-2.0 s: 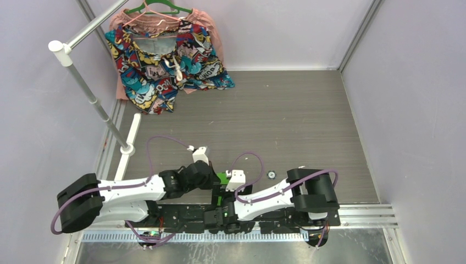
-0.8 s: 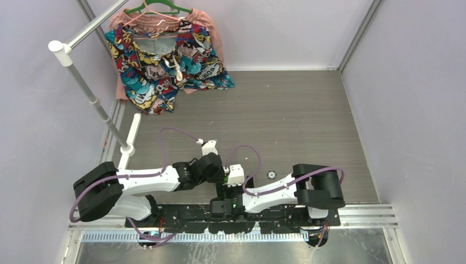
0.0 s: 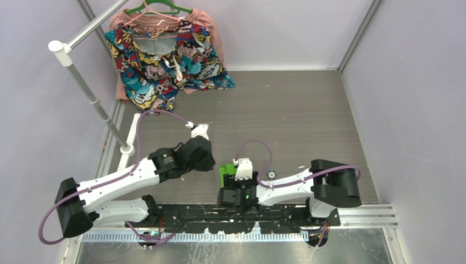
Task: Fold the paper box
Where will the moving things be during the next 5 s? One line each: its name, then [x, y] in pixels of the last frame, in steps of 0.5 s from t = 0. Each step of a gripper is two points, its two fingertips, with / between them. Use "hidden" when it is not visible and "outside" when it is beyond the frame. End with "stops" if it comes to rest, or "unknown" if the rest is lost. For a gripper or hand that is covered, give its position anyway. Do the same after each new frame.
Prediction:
robot's left gripper: [213, 161]/[214, 161] [201, 168]/[202, 168] [212, 181]/[213, 181] [226, 177]/[226, 177] [214, 176]/[215, 175] [211, 183]/[212, 182] [213, 183]/[215, 183] [218, 182]/[219, 182] [222, 181]/[222, 180] [225, 180]/[226, 180] [226, 180]/[226, 180]
robot's right gripper: [230, 186]/[249, 184] [234, 182]/[253, 181] [232, 183]/[250, 182] [234, 181]/[253, 180] [230, 184]/[251, 181] [230, 183]/[250, 178] [227, 175]/[248, 171] [231, 168]/[252, 165] [233, 168]/[253, 165] [229, 167]/[249, 163] [229, 168]/[247, 163]

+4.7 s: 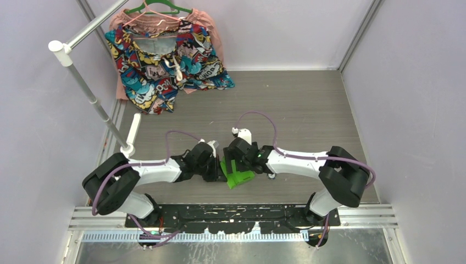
green paper box: [237, 171] [237, 170] [237, 169] [236, 169] [234, 169] [233, 169] [232, 169] [232, 168] [233, 166] [234, 163] [235, 161]
robot's left gripper: [226, 180]/[226, 180] [227, 179]/[227, 179] [225, 179]/[226, 179] [211, 176]/[212, 176] [211, 178]/[212, 178] [208, 169]/[213, 167] [213, 164]/[213, 164] [214, 164]/[214, 163] [212, 165]/[213, 164] stops

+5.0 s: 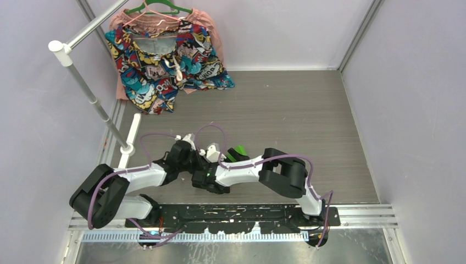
robot's left gripper: [211, 167]/[211, 167] [211, 167]/[212, 167] [212, 166]/[213, 166] [213, 166]/[213, 166] [212, 167]/[212, 167] [210, 168]/[210, 168] [215, 166]/[216, 166] [225, 163]/[226, 163] stops
robot's right gripper: [236, 165]/[249, 156] [237, 164]/[247, 155] [237, 162]/[247, 154] [237, 161]/[247, 153] [243, 161]/[254, 153] [243, 162]/[258, 155] [234, 163]/[251, 156] [231, 163]/[248, 157] [230, 163]/[248, 159] [230, 164]/[249, 160] [230, 167]/[250, 163]

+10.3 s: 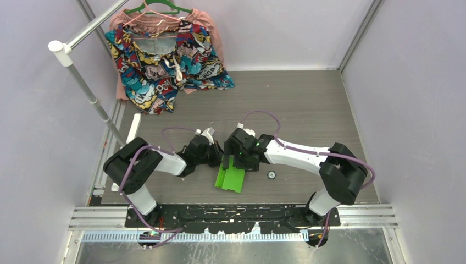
robot's left gripper: [230, 162]/[231, 162] [230, 162]/[230, 162] [230, 162]/[231, 162] [231, 161]/[232, 161] [232, 160]/[233, 160] [233, 160]/[233, 159] [233, 160]/[233, 159] [233, 158]/[234, 158] [234, 154]/[235, 154] [241, 157]/[242, 156] [208, 152]/[209, 152]
robot's right gripper: [224, 168]/[244, 170] [226, 162]/[246, 166] [225, 164]/[243, 169] [226, 164]/[243, 171] [227, 165]/[243, 171] [228, 164]/[244, 170] [233, 167]/[243, 171] [235, 170]/[242, 173] [234, 171]/[240, 174] [234, 167]/[237, 168] [237, 166]/[240, 168]

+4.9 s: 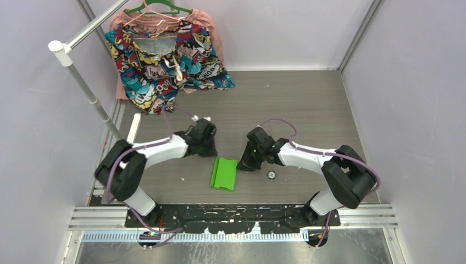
green paper box: [224, 174] [224, 174] [224, 174] [222, 174] [221, 174] [221, 174] [218, 174] [215, 174] [214, 175] [213, 178] [217, 177]
robot's left gripper: [215, 154]/[216, 154] [189, 178]/[190, 178] [201, 173]/[201, 172] [204, 172]/[204, 172] [212, 171]/[212, 171] [214, 171]/[214, 171] [207, 174]/[208, 174] [202, 168]/[203, 168] [205, 165]/[206, 165] [209, 163]/[209, 163] [202, 160]/[202, 160]
robot's right gripper: [237, 167]/[240, 168] [239, 166]/[240, 167] [229, 166]/[230, 166] [222, 172]/[223, 173] [221, 173]/[221, 173] [220, 173]/[220, 174] [215, 174]/[215, 174] [211, 174]/[211, 174] [210, 174]/[211, 174] [209, 175]/[209, 175] [215, 165]/[219, 165]

